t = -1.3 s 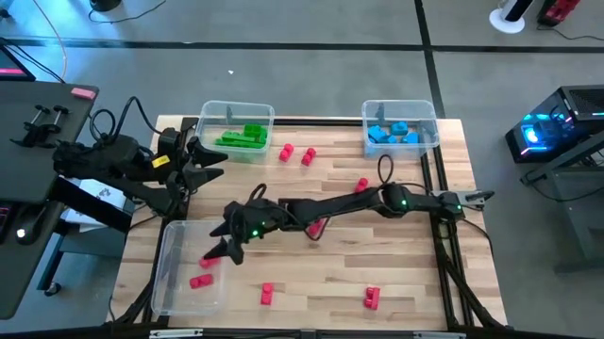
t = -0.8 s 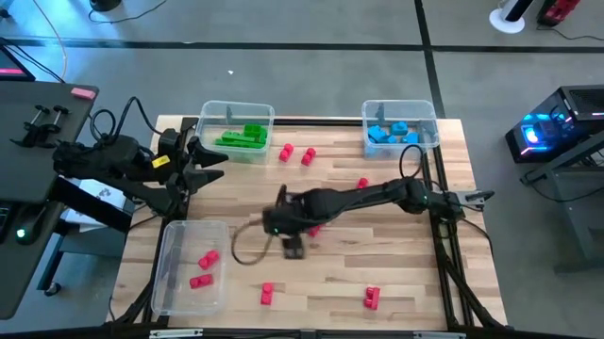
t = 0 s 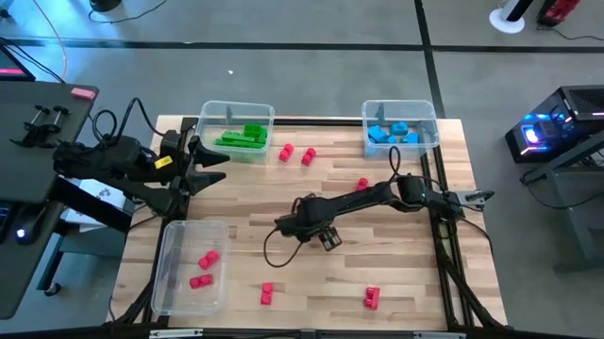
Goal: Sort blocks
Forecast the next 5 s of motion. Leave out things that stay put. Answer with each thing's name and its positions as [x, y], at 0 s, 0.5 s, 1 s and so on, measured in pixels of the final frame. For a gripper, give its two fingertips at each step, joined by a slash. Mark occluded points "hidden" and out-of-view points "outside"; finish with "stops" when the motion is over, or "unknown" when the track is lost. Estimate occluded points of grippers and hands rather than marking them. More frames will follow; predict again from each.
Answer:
red block: hidden hidden hidden [261, 217] [240, 220] [224, 223] [223, 228] [210, 230] [202, 242] [195, 259] [193, 259]
robot's left gripper: [230, 159]/[226, 175] [230, 159]/[226, 175] [237, 148]/[237, 164] [249, 140]/[248, 156] [233, 142]/[228, 161] [256, 162]/[251, 180] [282, 166]/[276, 183] [271, 158]/[264, 175] [272, 162]/[264, 179] [252, 156]/[238, 175] [228, 148]/[215, 168]
robot's right gripper: [326, 230]/[320, 218] [321, 233]/[317, 223] [315, 223]/[315, 222] [253, 217]/[253, 217] [226, 221]/[226, 221] [222, 219]/[222, 219] [221, 225]/[221, 225] [199, 230]/[199, 230] [206, 233]/[206, 231] [207, 231]/[208, 219] [280, 197]/[281, 182]

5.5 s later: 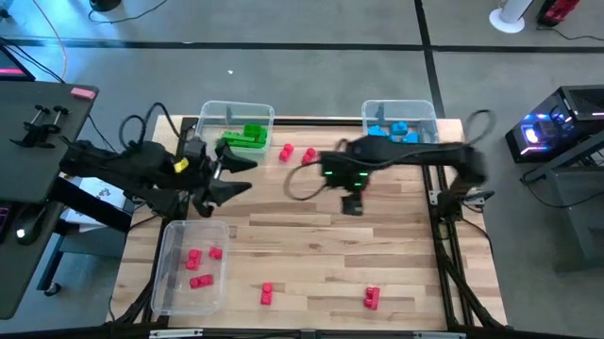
robot's left gripper: [257, 165]/[251, 184] [272, 217]/[279, 231] [270, 255]/[280, 268] [262, 275]/[276, 283] [259, 288]/[273, 295] [263, 287]/[277, 295] [273, 281]/[278, 286] [281, 255]/[281, 256] [274, 257]/[271, 261] [283, 287]/[266, 298] [281, 286]/[265, 295]
robot's right gripper: [343, 203]/[344, 188] [369, 222]/[376, 213] [364, 229]/[372, 221] [366, 231]/[372, 220] [365, 231]/[371, 220] [365, 231]/[370, 221] [364, 232]/[370, 221] [364, 231]/[371, 222] [360, 222]/[369, 217] stops

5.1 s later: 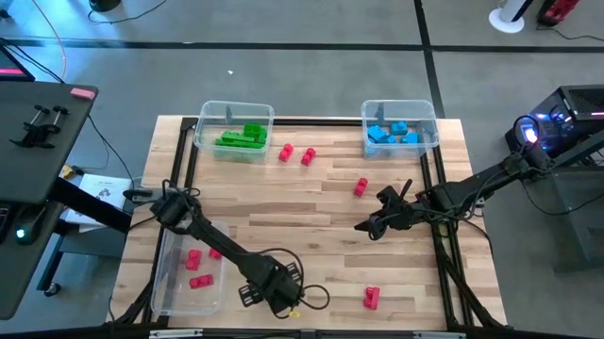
red block: hidden hidden [258, 207] [229, 226] [203, 251] [206, 266] stops
robot's left gripper: [281, 287]/[264, 295] [281, 291]/[276, 294] [284, 212]/[283, 217] [218, 237]/[218, 243] [193, 240]/[196, 253] [231, 221]/[234, 238] [245, 193]/[250, 211] [247, 186]/[253, 203] [253, 189]/[257, 207] [227, 160]/[227, 178] [250, 187]/[252, 204]
robot's right gripper: [360, 223]/[369, 217] [360, 223]/[369, 217] [360, 222]/[369, 216] [360, 223]/[369, 217] [360, 227]/[368, 221] [360, 260]/[363, 258] [380, 317]/[394, 316] [369, 302]/[384, 301] [374, 298]/[375, 298] [355, 270]/[356, 270] [370, 296]/[373, 290]

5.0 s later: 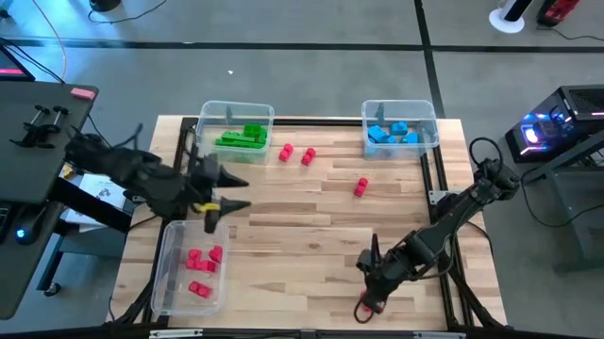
red block: [206, 266] [206, 266] [206, 266] [206, 266] [206, 266] [206, 266] [206, 266] [206, 266] [206, 266] [201, 270] [192, 277]
red block: [368, 300] [368, 300] hidden hidden hidden hidden [258, 239] [246, 241] [224, 244] [214, 259] [214, 282]
robot's left gripper: [248, 184]/[250, 202] [257, 194]/[259, 211] [257, 194]/[259, 211] [257, 193]/[258, 211] [256, 193]/[258, 211] [246, 181]/[245, 200] [223, 164]/[220, 182] [235, 174]/[232, 193] stops
robot's right gripper: [369, 294]/[372, 290] [364, 313]/[356, 293] [371, 306]/[367, 286] [370, 307]/[368, 287] [368, 305]/[367, 288] [367, 289]/[365, 277] [288, 252]/[288, 239] [234, 245]/[235, 231] [209, 248]/[212, 235] [209, 250]/[213, 230] [229, 224]/[231, 204]

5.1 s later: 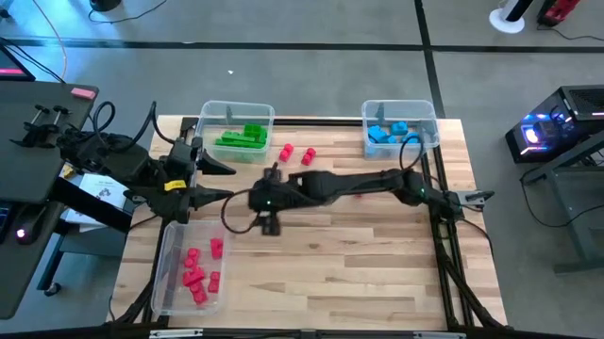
red block: [309, 156] [309, 156] [309, 156] [309, 156] [309, 156] [309, 156] [309, 156] [305, 151] [273, 168] [225, 212] [201, 248]
robot's left gripper: [236, 173]/[234, 192] [236, 168]/[235, 188] [288, 156]/[293, 172] [302, 161]/[313, 169] [302, 149]/[313, 155] [301, 154]/[311, 161] [300, 158]/[307, 164] [300, 152]/[303, 156] [277, 165]/[278, 170] [221, 212]/[224, 217] [177, 252]/[182, 259]
robot's right gripper: [249, 216]/[251, 197] [332, 216]/[335, 198] [368, 233]/[382, 225] [364, 223]/[376, 211] [360, 217]/[373, 207] [354, 213]/[368, 205] [354, 210]/[367, 202] [354, 210]/[367, 201] [337, 187]/[350, 177] [336, 165]/[348, 155] [335, 167]/[346, 156]

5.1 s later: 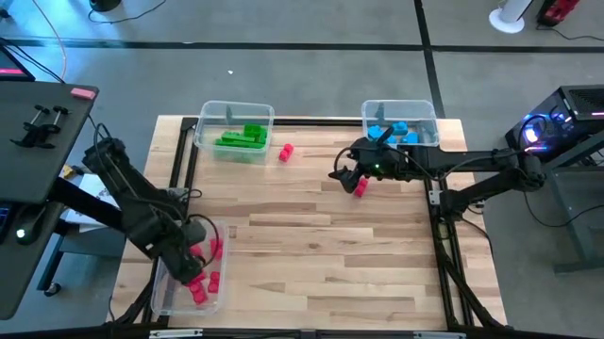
red block: [197, 254] [211, 274] stops
red block: [361, 186] [361, 186] [361, 186] [361, 186] [355, 189] [342, 195] [322, 206] [314, 208] [311, 210] [311, 213] [311, 215]
robot's left gripper: [179, 253]/[185, 263] [227, 216]/[236, 231] [312, 190]/[318, 202] [304, 182]/[306, 196] [307, 183]/[312, 198] [316, 187]/[320, 203] [309, 193]/[312, 208] [295, 201]/[295, 217] [290, 201]/[289, 217] [291, 205]/[289, 221] [302, 204]/[299, 220]
robot's right gripper: [335, 168]/[346, 157] [334, 179]/[343, 167] [354, 183]/[366, 176] [384, 191]/[385, 191] [379, 185]/[379, 185] [359, 186]/[359, 186] [332, 202]/[332, 202] [322, 192]/[322, 192] [315, 196]/[315, 196] [307, 205]/[307, 205] [315, 198]/[315, 198]

